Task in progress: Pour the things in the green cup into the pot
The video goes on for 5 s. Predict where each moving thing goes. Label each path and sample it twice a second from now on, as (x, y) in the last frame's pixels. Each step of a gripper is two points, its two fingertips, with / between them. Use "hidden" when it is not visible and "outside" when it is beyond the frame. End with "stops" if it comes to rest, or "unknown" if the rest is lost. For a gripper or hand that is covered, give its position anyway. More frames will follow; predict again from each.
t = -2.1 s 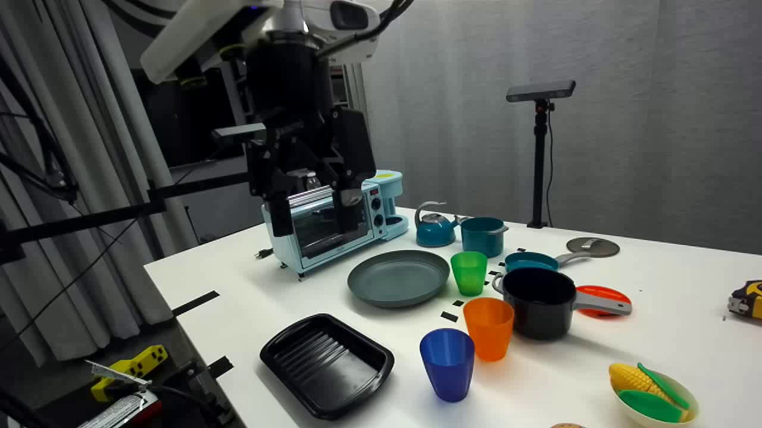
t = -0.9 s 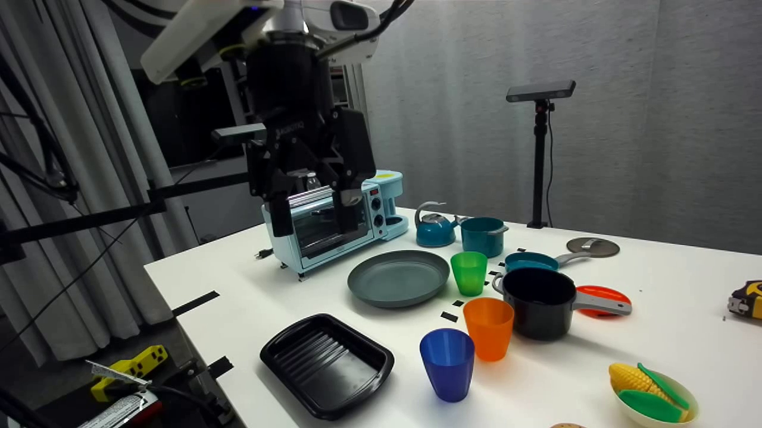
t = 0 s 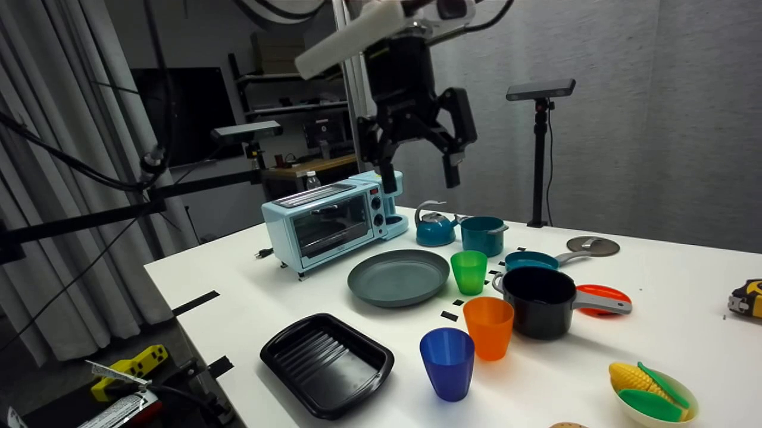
gripper: (453, 187)/(394, 194) (478, 189)/(420, 195) (462, 214)/(409, 218) (462, 242)/(416, 243) (460, 249)/(420, 249) (459, 251)/(420, 250) (459, 257)/(423, 255) (468, 260)/(436, 258) (471, 259)/(443, 255) (469, 254)/(443, 250) (477, 253)/(450, 250)

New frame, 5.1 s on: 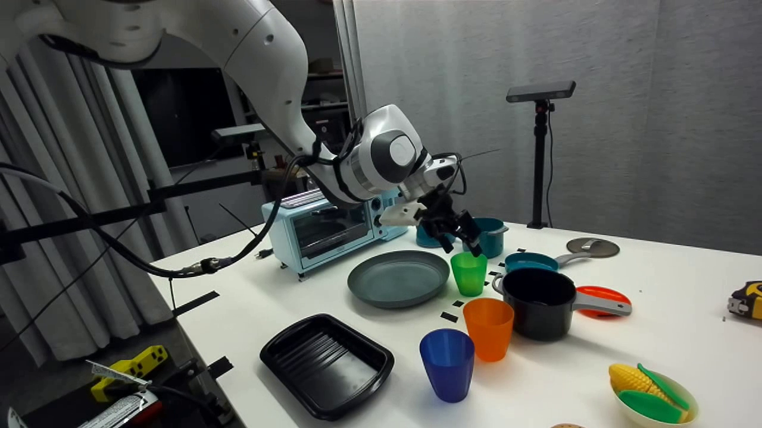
green plastic cup: (469, 273) (469, 273) (469, 273) (469, 273) (471, 270) (478, 258) (484, 242) (482, 243) (486, 248) (495, 250) (505, 253)
gripper: (478, 253)/(451, 251) (482, 261)/(457, 258) (483, 267)/(457, 265) (479, 276)/(458, 273) (480, 275)/(459, 273) (487, 262)/(466, 259) (495, 246)/(474, 240) (484, 251)/(466, 238) (489, 268)/(473, 247) (492, 280)/(477, 251) (513, 278)/(495, 243)

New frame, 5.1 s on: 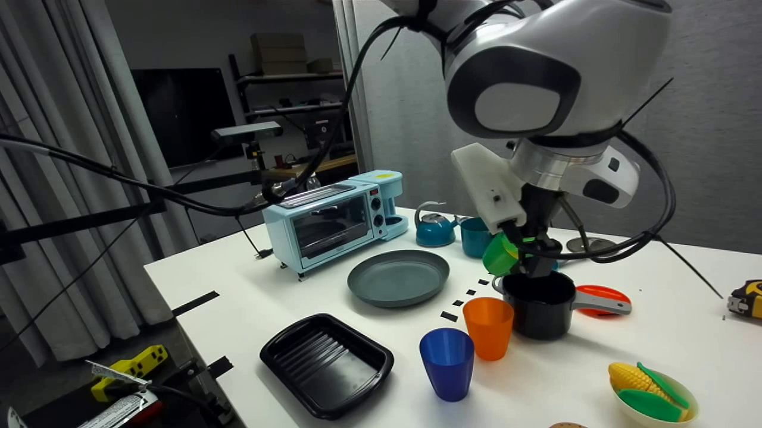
green plastic cup: (506, 253) (504, 245) (503, 236) (501, 228) (502, 221) (503, 214) (504, 210) (506, 221) (507, 233) (516, 192) (523, 126)
gripper: (516, 277)/(497, 242) (505, 266)/(490, 231) (497, 256)/(489, 219) (498, 254)/(497, 215) (491, 238)/(495, 198) (490, 234)/(496, 194) (494, 236)/(501, 196) (497, 240)/(503, 200) (499, 258)/(501, 217) (516, 225)/(509, 184) (535, 148)/(513, 111)

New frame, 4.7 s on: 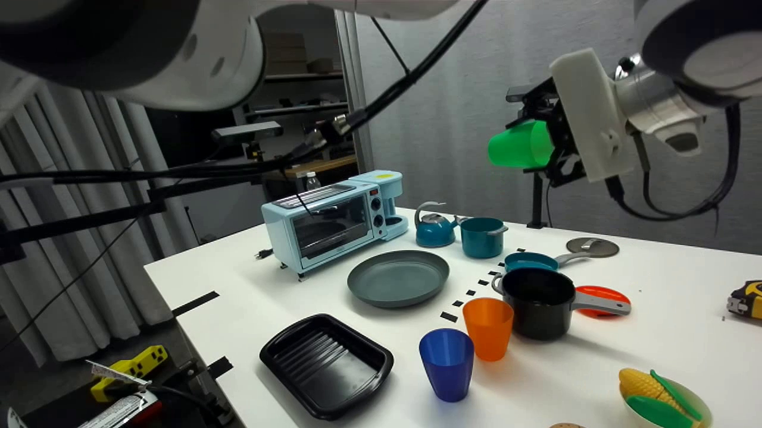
green plastic cup: (523, 145) (524, 109) (499, 125) (467, 188) (470, 228) (467, 252) (472, 270) (474, 279) (469, 278) (462, 277) (461, 280)
gripper: (525, 177)/(511, 136) (540, 134)/(511, 103) (518, 137)/(484, 124) (484, 191)/(452, 187) (485, 230)/(454, 227) (481, 257)/(451, 253) (485, 275)/(456, 269) (487, 284)/(459, 279) (483, 283)/(455, 278) (477, 280)/(448, 275) (478, 278)/(445, 273)

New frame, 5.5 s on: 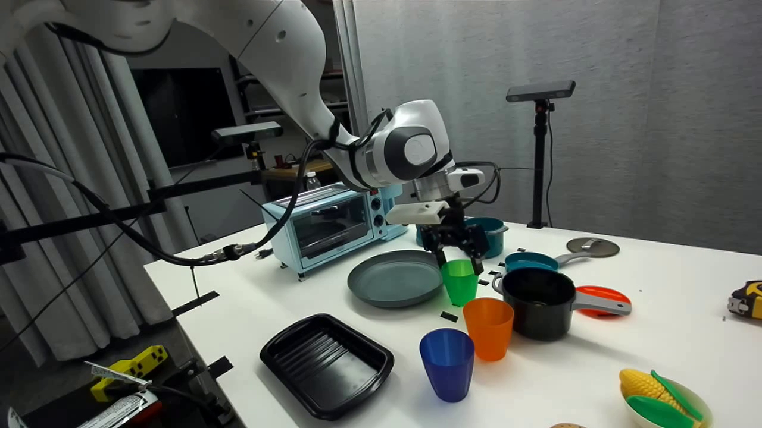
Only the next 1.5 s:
gripper: (479, 273)/(446, 268) (477, 241)/(444, 239) (455, 203)/(422, 207) (444, 186)/(409, 194)

